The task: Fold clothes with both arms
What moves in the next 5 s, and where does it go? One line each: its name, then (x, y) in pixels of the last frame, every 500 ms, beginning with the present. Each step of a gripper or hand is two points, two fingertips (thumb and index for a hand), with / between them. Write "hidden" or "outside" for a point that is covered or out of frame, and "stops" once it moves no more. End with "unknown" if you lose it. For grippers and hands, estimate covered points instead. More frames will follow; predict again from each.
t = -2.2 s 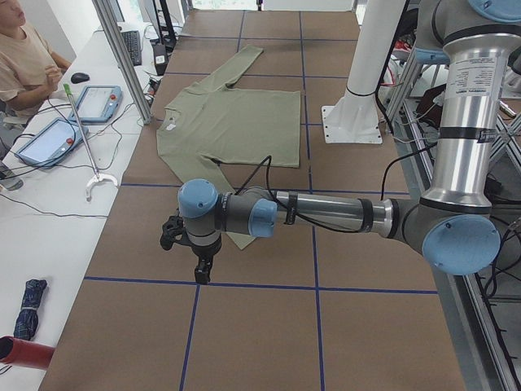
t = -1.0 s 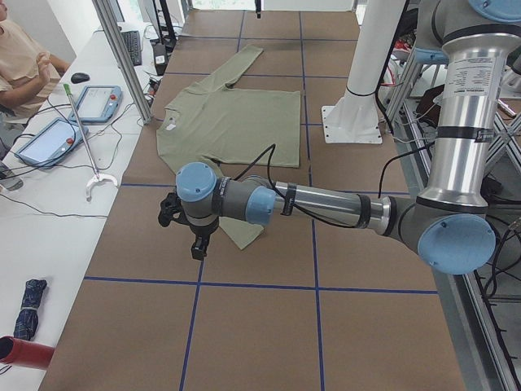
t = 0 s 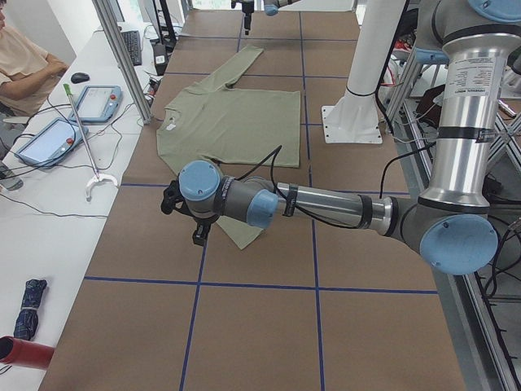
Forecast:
robot's right gripper: (248, 36)/(249, 32) (246, 41)/(249, 37) (244, 44)/(248, 39) (245, 46)/(249, 42) (247, 48)/(250, 44) (247, 49)/(250, 45) (248, 49)/(251, 46) (250, 48)/(250, 47) (248, 44)/(248, 44) (240, 41)/(240, 41) (222, 54)/(223, 54)

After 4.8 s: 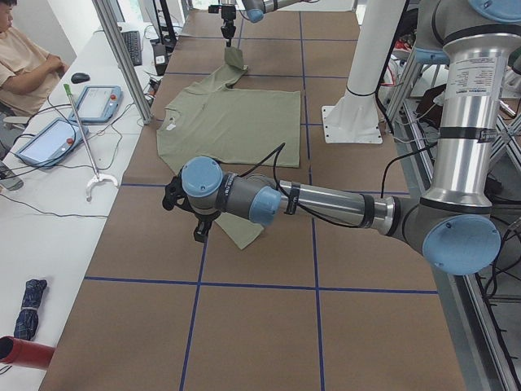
hand on the left: (52, 56)/(60, 58) (53, 56)/(61, 57) (47, 51)/(54, 52) (30, 40)/(35, 37) (13, 28)/(16, 22) (1, 20)/(2, 11) (1, 19)/(2, 11) (33, 36)/(38, 34) (57, 51)/(65, 52) (60, 54)/(68, 56) (64, 58)/(72, 59)
robot's left gripper: (205, 235)/(215, 208) (205, 235)/(215, 208) (205, 235)/(215, 208) (205, 236)/(215, 209) (206, 234)/(216, 207) (213, 231)/(221, 205) (226, 237)/(232, 212) (234, 252)/(237, 229) (240, 252)/(242, 233) stops
robot's right gripper: (229, 48)/(229, 48) (215, 70)/(215, 70) (208, 106)/(208, 106) (214, 127)/(214, 127) (213, 133)/(213, 133) (211, 139)/(215, 135) (210, 132)/(218, 126) (212, 112)/(220, 108) (214, 104)/(221, 101) stops

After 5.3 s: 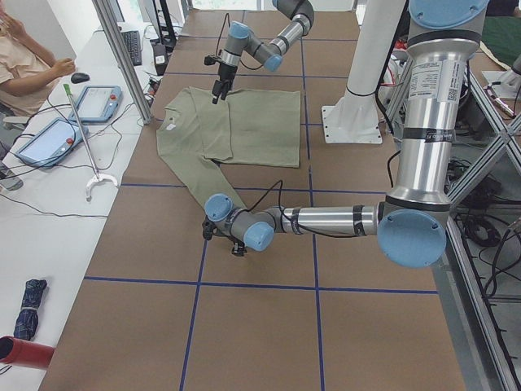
olive green long-sleeve shirt: (225, 137) (225, 137) (225, 137) (225, 136) (225, 135) (225, 133) (226, 130) (227, 127) stops
hand on the right: (6, 23)/(2, 15) (6, 23)/(3, 15) (6, 22)/(3, 15) (6, 22)/(3, 14) (6, 21)/(3, 13) (6, 21)/(3, 12) (7, 21)/(5, 12) (8, 21)/(7, 12) (13, 22)/(11, 13) (19, 23)/(18, 15) (26, 25)/(25, 17)
robot's left gripper: (244, 251)/(247, 234) (245, 251)/(247, 235) (245, 250)/(247, 236) (245, 241)/(245, 238) (243, 226)/(243, 226) (233, 185)/(233, 185) (225, 122)/(225, 122) (222, 78)/(222, 78) (227, 75)/(227, 75) (226, 83)/(226, 82) (231, 79)/(230, 77)
robot's right gripper: (214, 105)/(222, 101) (215, 104)/(223, 101) (215, 104)/(223, 100) (217, 103)/(224, 99) (219, 99)/(227, 96) (220, 86)/(227, 84) (218, 59)/(225, 58) (219, 34)/(224, 33) (218, 25)/(223, 23) stops

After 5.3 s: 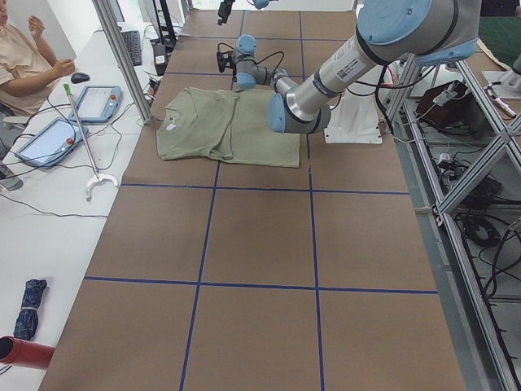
hand on the left: (65, 59)/(73, 61) (65, 59)/(73, 61) (65, 59)/(73, 61) (65, 59)/(73, 61) (65, 59)/(73, 61) (64, 59)/(73, 60) (36, 36)/(45, 36) stops
hand on the right: (29, 25)/(28, 18) (26, 22)/(22, 16) (27, 22)/(23, 16) (28, 22)/(24, 16) (25, 17)/(21, 11) (22, 12)/(18, 7) (26, 15)/(24, 7) (25, 20)/(23, 13) (24, 26)/(20, 20) (24, 30)/(19, 25) (24, 30)/(19, 25)
robot's left gripper: (234, 80)/(232, 70) (242, 86)/(240, 75) (242, 103)/(242, 92) (246, 114)/(245, 102) (245, 118)/(245, 106) (245, 119)/(244, 107) (246, 121)/(244, 109) (246, 122)/(245, 110) (251, 129)/(248, 117) (278, 147)/(273, 136) (296, 162)/(290, 153)
robot's right gripper: (220, 27)/(225, 25) (230, 39)/(236, 38) (252, 63)/(258, 61) (281, 86)/(288, 82) (296, 94)/(303, 90) (298, 95)/(304, 91) (298, 96)/(303, 92) (299, 94)/(300, 94) stops

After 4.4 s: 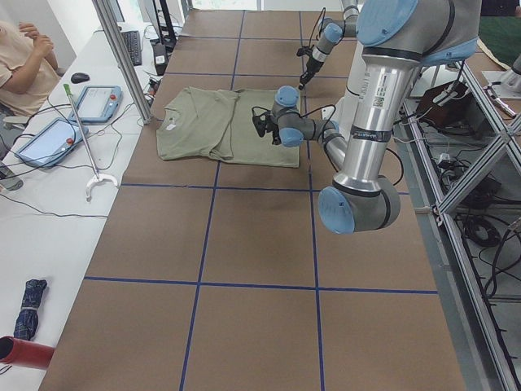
olive green long-sleeve shirt: (229, 126) (229, 126) (229, 126) (229, 126) (230, 125) (231, 123) (232, 122) (232, 122) (232, 122) (222, 123) (215, 124)
hand on the left: (37, 36)/(46, 37) (37, 36)/(46, 37) (37, 36)/(46, 37) (39, 37)/(48, 39) (45, 44)/(54, 47) (51, 51)/(60, 54) (56, 56)/(65, 60) (60, 58)/(69, 61) (64, 59)/(72, 61) stops
hand on the right: (24, 30)/(19, 25) (24, 30)/(19, 25) (24, 30)/(19, 25) (23, 30)/(18, 24) (22, 27)/(17, 21) (21, 24)/(16, 17) stops
robot's left gripper: (273, 144)/(268, 133) (294, 160)/(289, 151) (301, 165)/(295, 158) (302, 167)/(297, 160) (300, 165)/(299, 164) (301, 156)/(301, 156) (308, 145)/(308, 145) (312, 136)/(312, 136) (290, 125)/(290, 125) (244, 131)/(244, 131) (206, 141)/(206, 140)
robot's right gripper: (300, 90)/(300, 90) (300, 90)/(300, 90) (300, 90)/(300, 90) (300, 90)/(300, 90) (300, 90)/(300, 90) (300, 89)/(300, 89) (304, 82)/(304, 82) (305, 74)/(305, 74) (292, 72)/(292, 72) (261, 72)/(261, 72) (224, 72)/(224, 72)

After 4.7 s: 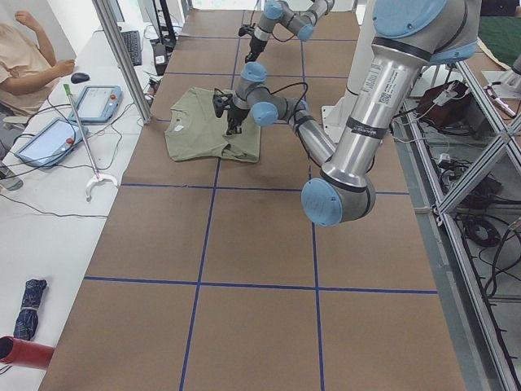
hand on the right: (20, 21)/(15, 15) (18, 24)/(13, 18) (17, 26)/(12, 21) (16, 28)/(12, 23) (17, 30)/(12, 25) stops
robot's left gripper: (227, 135)/(227, 135) (197, 143)/(197, 143) (184, 147)/(184, 147) (180, 151)/(180, 151) (180, 153)/(179, 148) stops
robot's right gripper: (246, 71)/(246, 71) (215, 73)/(215, 73) (202, 78)/(202, 78) (200, 81)/(200, 81) (199, 82)/(201, 81) (212, 82)/(220, 77) (230, 85)/(240, 80) (237, 88)/(246, 84) (239, 89)/(247, 85) (241, 90)/(248, 86) (245, 90)/(247, 89)

